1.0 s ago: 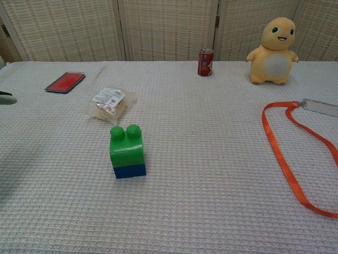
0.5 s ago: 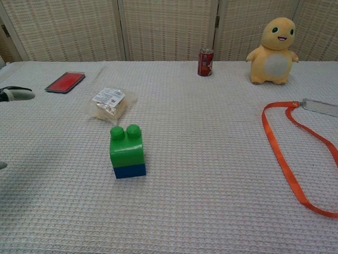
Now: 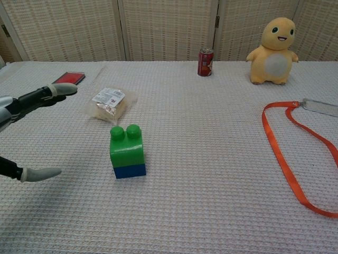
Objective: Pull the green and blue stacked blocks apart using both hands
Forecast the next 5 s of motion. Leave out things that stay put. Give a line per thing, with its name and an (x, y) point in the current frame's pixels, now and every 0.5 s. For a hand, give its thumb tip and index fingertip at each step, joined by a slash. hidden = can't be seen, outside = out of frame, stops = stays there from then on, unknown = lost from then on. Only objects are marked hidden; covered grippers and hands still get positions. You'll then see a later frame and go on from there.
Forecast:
green toy block: (127, 147) (127, 147) (127, 147) (127, 147) (128, 148) (125, 138) (121, 120) (122, 109) (121, 105) (127, 106) (135, 105)
blue toy block: (129, 160) (129, 160) (129, 160) (129, 160) (131, 162) (130, 153) (129, 139) (131, 130) (132, 126) (136, 128) (144, 128)
left robot hand: (61, 170)/(77, 89) (108, 170)/(115, 97) (127, 172)/(132, 107) (134, 168)/(136, 107) (137, 165)/(138, 108) (135, 156)/(137, 108) (133, 140)/(135, 91) (135, 129)/(135, 82) (135, 124)/(135, 78) (140, 126)/(140, 79) (148, 125)/(147, 79)
right robot hand: outside outside outside outside outside outside (331, 145)/(299, 92) (238, 142)/(214, 104) (193, 139)/(175, 105) (170, 131)/(157, 99) (154, 131)/(147, 101)

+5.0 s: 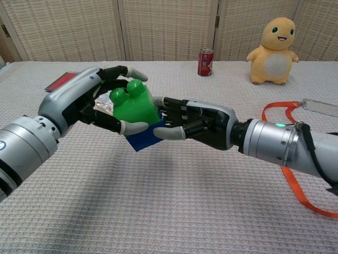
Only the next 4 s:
green toy block: (135, 105) (135, 99) (134, 96) (128, 83) (112, 98) (105, 122) (112, 136) (110, 147) (110, 149)
blue toy block: (144, 128) (140, 124) (140, 122) (154, 126) (192, 118) (226, 115) (229, 123) (212, 125) (208, 125)
left robot hand: (148, 125)/(147, 79) (147, 120)/(147, 74) (147, 116)/(146, 70) (142, 104)/(140, 58) (124, 117)/(125, 74) (112, 138)/(118, 98) (115, 144)/(124, 110) (111, 148)/(128, 110) (32, 148)/(59, 103)
right robot hand: (154, 131)/(147, 101) (149, 132)/(146, 104) (148, 131)/(146, 103) (163, 137)/(159, 106) (203, 130)/(191, 98) (239, 124)/(222, 92) (249, 125)/(230, 92) (267, 114)/(245, 76) outside

